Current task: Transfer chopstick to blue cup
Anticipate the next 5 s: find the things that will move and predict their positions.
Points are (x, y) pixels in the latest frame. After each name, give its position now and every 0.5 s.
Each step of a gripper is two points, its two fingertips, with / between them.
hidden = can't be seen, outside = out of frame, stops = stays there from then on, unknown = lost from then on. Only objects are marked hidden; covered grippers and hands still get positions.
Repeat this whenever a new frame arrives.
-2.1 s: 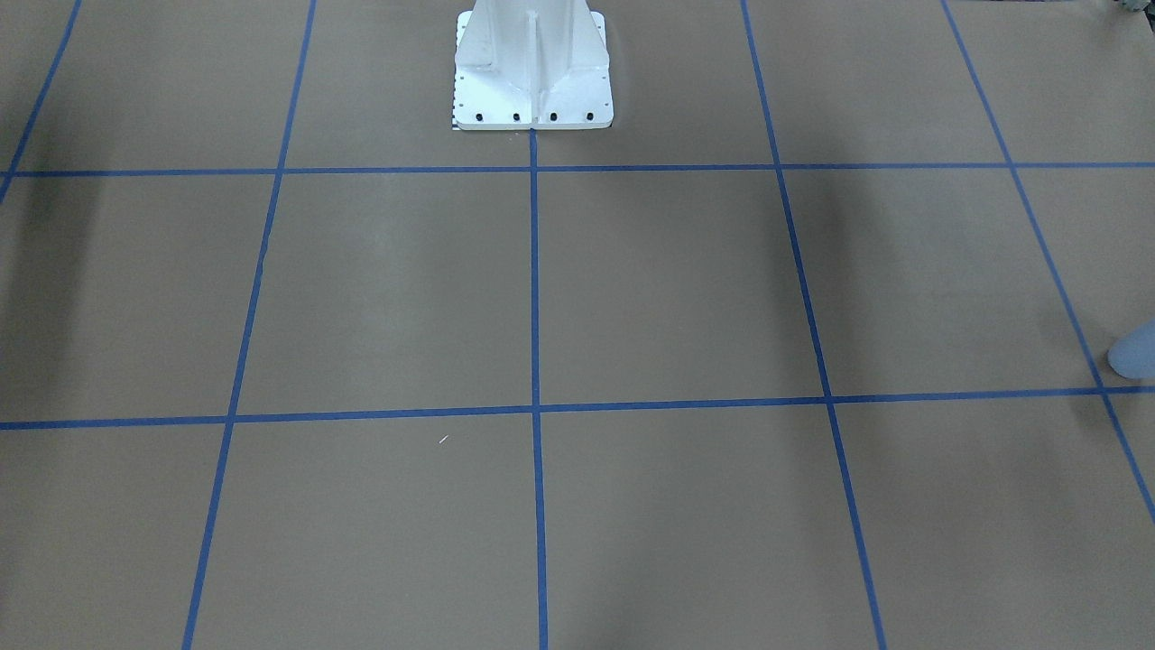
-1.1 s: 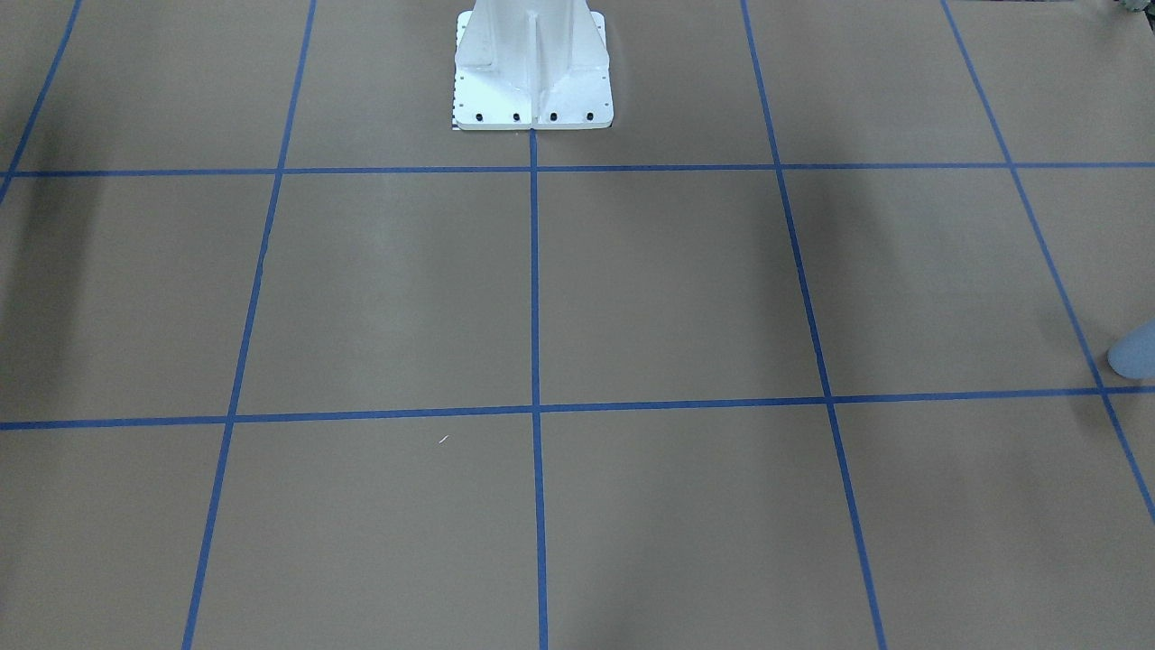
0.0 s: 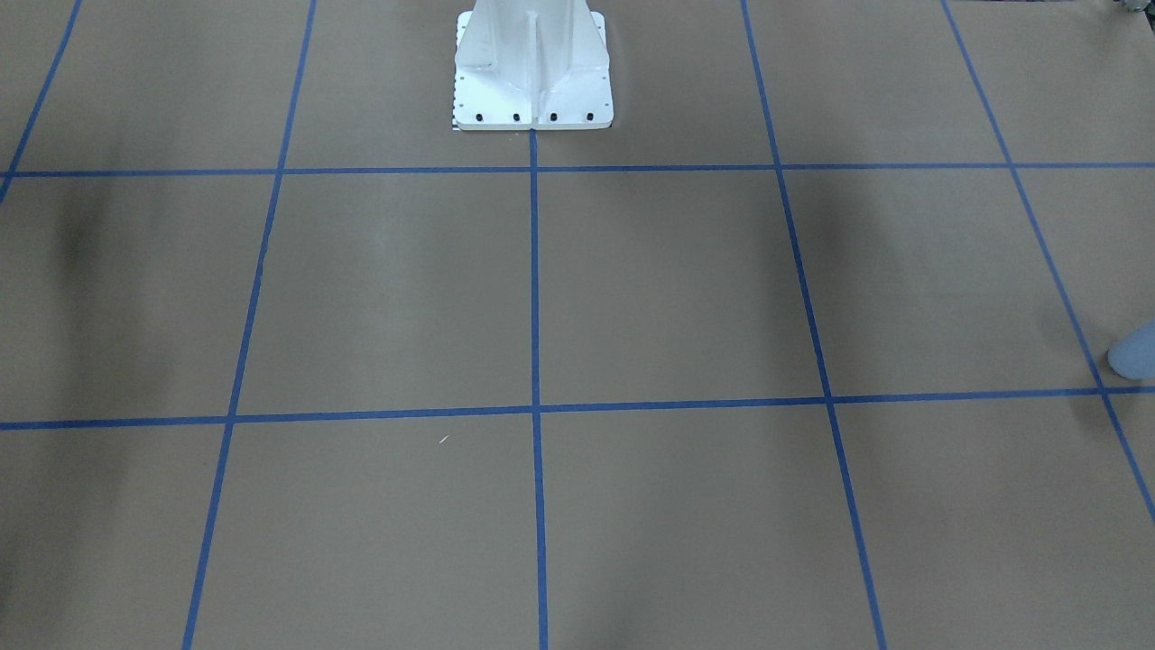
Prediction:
blue cup: (1139, 350) (1139, 350) (1139, 350) (1139, 350) (1139, 350) (1135, 348) (1128, 343) (1007, 322) (871, 298) (714, 273) (575, 252)
robot's left gripper: outside outside outside/(1122, 325) outside/(1110, 319) outside/(1106, 324) (1141, 334)/(1123, 332) (1127, 328)/(1123, 328) (1056, 307)/(1052, 307) (824, 286)/(821, 286) (634, 244)/(631, 244) (546, 250)/(542, 250)
robot's right gripper: outside (45, 310)/outside (66, 310)/outside stops

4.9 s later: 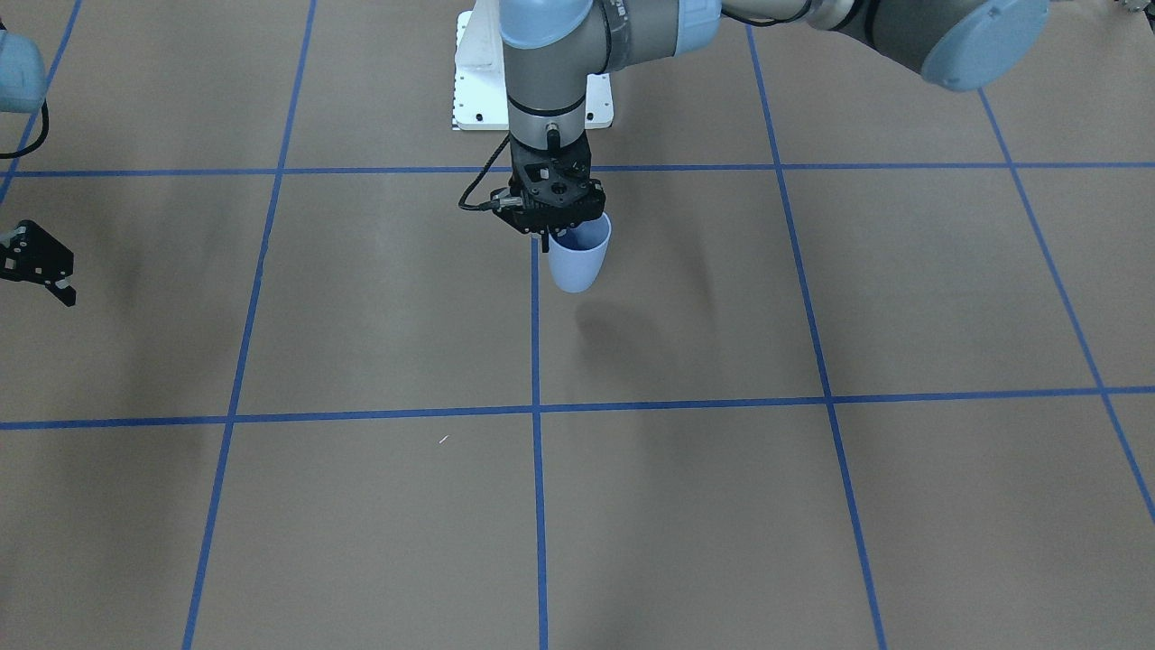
blue cup: (579, 251) (552, 258) (536, 261) stops
robot's left gripper: (553, 248)/(549, 249) (522, 257)/(519, 257) (521, 254)/(498, 256) (576, 250)/(502, 248) (868, 331)/(782, 315) outside/(1136, 349) outside outside outside stops
robot's right gripper: (71, 310)/outside (71, 310)/outside (71, 311)/outside (66, 312)/outside outside outside outside outside outside outside outside

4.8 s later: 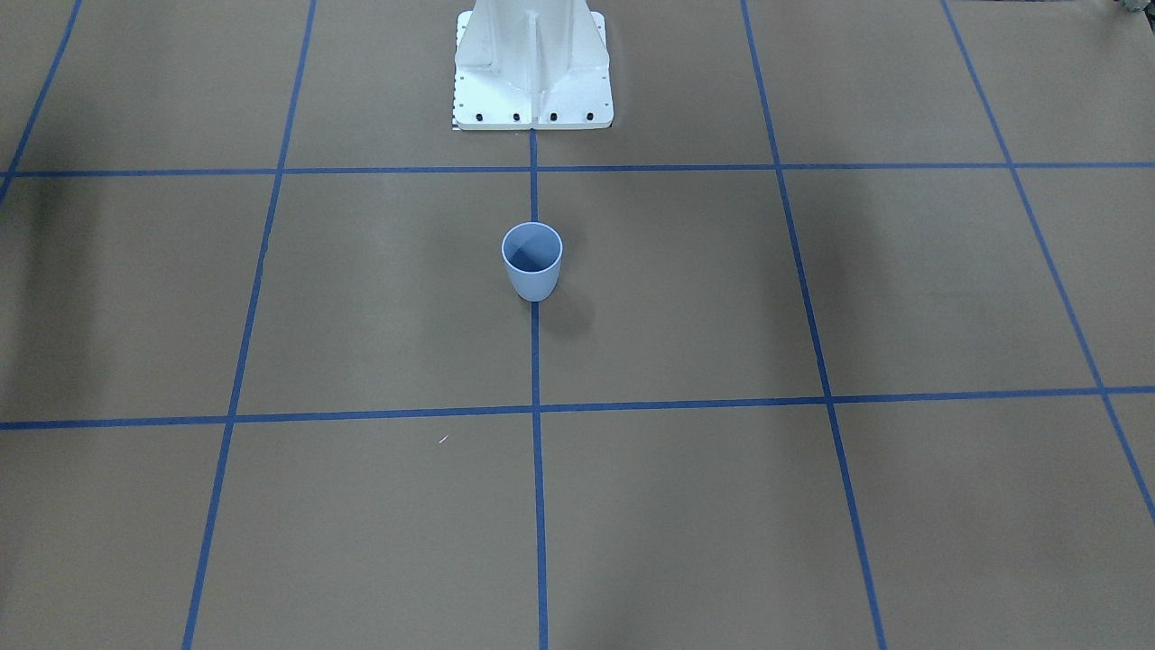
pink chopstick: hidden hidden hidden hidden hidden hidden hidden hidden hidden (52, 343) (200, 295)
robot's right gripper: outside outside outside outside outside outside outside outside outside outside (129, 203)/(123, 211)

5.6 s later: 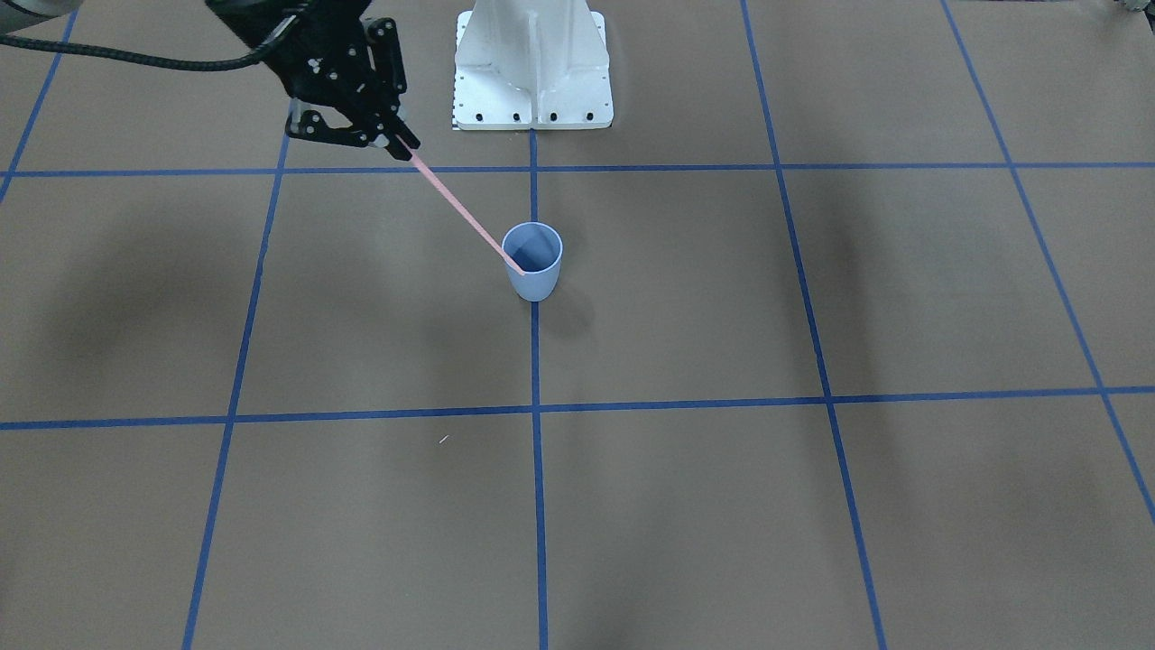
pink chopstick: (462, 209) (477, 199) (491, 189) (499, 189) (499, 202) (497, 222) stops
robot's right gripper: (414, 157)/(409, 164) (466, 138)/(462, 145) (462, 129)/(457, 135) (465, 137)/(461, 143) (472, 150)/(467, 157) (484, 143)/(455, 178) (384, 238)/(311, 287) (82, 381)/outside outside outside outside

